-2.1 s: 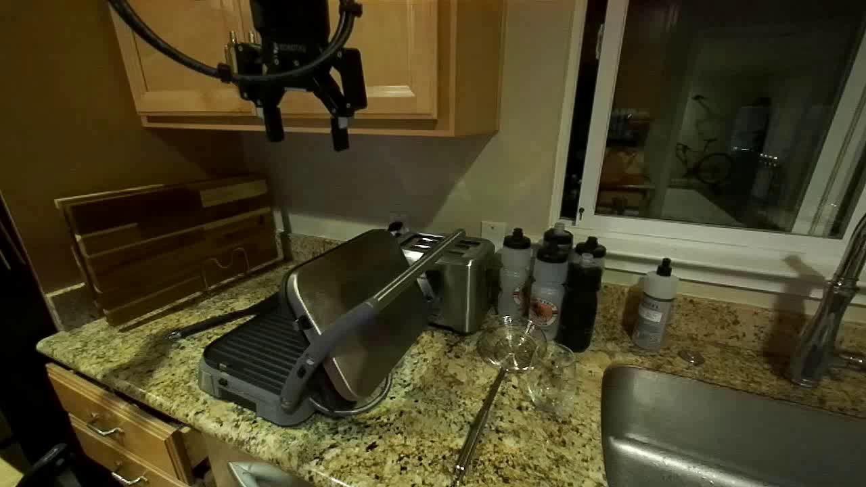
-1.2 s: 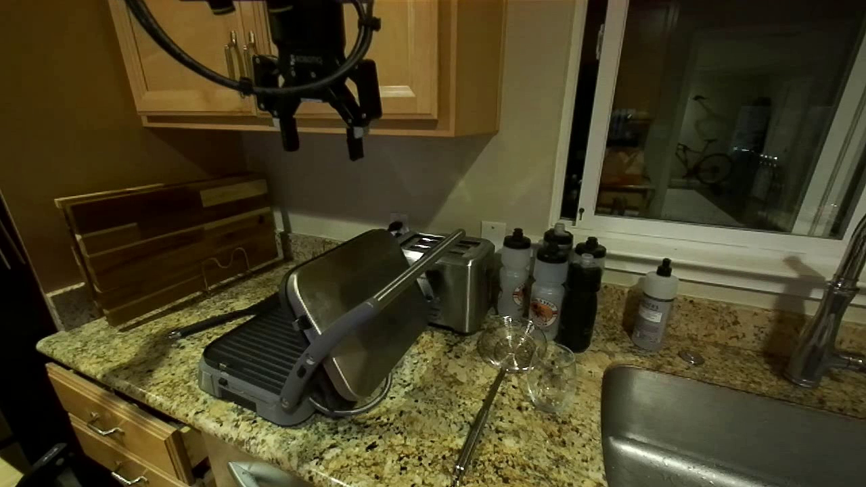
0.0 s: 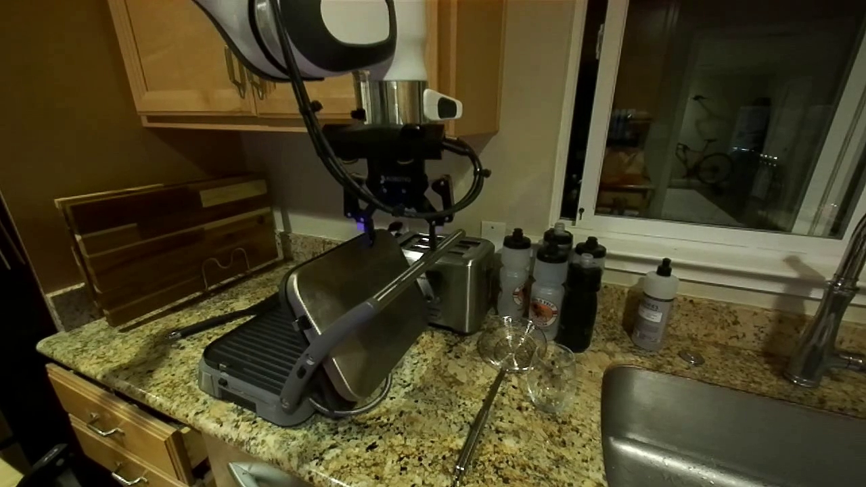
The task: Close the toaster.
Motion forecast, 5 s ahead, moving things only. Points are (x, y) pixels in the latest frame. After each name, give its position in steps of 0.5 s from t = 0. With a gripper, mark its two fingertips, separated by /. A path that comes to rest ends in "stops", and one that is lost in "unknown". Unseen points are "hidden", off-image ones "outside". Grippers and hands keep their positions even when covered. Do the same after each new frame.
gripper: (431, 249)/(374, 246) (430, 257)/(374, 254) (432, 260)/(376, 257) (453, 280)/(399, 279) (438, 305)/(398, 300) (427, 307)/(414, 305) (425, 303)/(421, 302) (425, 303)/(421, 303) (425, 296)/(420, 295) (403, 264)/(399, 264) (374, 249)/(370, 249)

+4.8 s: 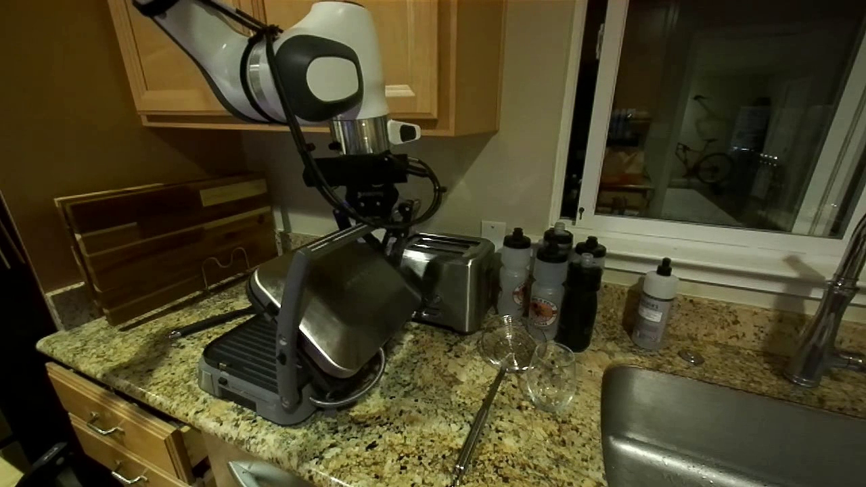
silver sandwich press toaster: (313, 326) (305, 325) (298, 326) (291, 332) (289, 335) stops
gripper: (384, 256)/(380, 256) (353, 241)/(349, 242) (307, 245)/(303, 246) (283, 258)/(279, 258) (275, 265)/(273, 265) (266, 279)/(264, 279) (261, 290)/(259, 290) (259, 294)/(258, 294) (269, 292)/(254, 293) (286, 278)/(250, 282) (292, 265)/(249, 270)

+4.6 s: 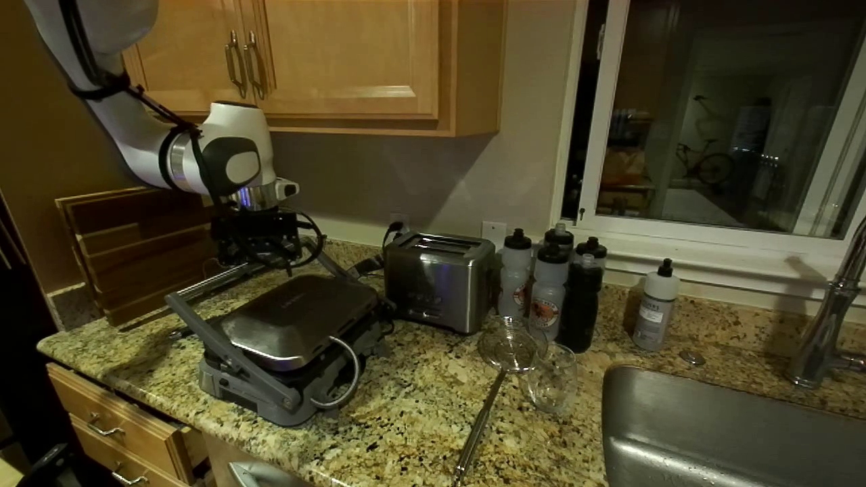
silver sandwich press toaster: (288, 340) (291, 341) (293, 342) (298, 344) (303, 346) stops
gripper: (289, 274)/(249, 278) (293, 266)/(249, 270) (300, 269)/(257, 267) (296, 296)/(262, 296) (296, 292)/(272, 295) (311, 284)/(269, 290) (309, 288)/(267, 295) (306, 281)/(264, 293) (295, 278)/(254, 291) (295, 265)/(255, 281) (299, 246)/(259, 262)

